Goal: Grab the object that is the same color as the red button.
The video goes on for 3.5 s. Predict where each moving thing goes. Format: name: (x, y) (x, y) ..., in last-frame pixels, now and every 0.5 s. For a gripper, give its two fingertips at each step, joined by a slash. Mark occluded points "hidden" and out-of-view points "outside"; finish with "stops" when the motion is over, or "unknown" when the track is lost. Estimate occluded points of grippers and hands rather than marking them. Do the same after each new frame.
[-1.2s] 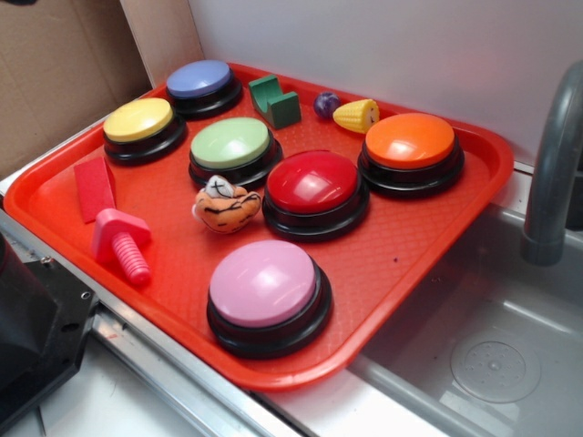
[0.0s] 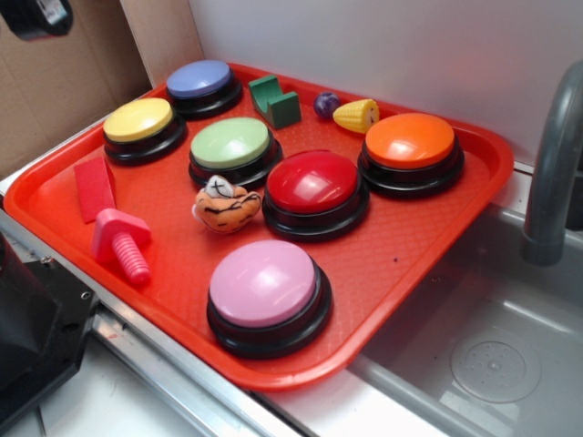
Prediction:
red triangular block: (95, 188) (95, 188) (95, 188) (95, 188) (95, 188) (93, 190) (87, 144) (83, 98)
robot's right gripper: outside/(59, 33) (15, 104)/(84, 86) (43, 150)/(110, 132) (65, 186)/(127, 164) (67, 197)/(126, 176) (78, 194)/(121, 179) (77, 156)/(123, 147) (104, 87)/(146, 84)

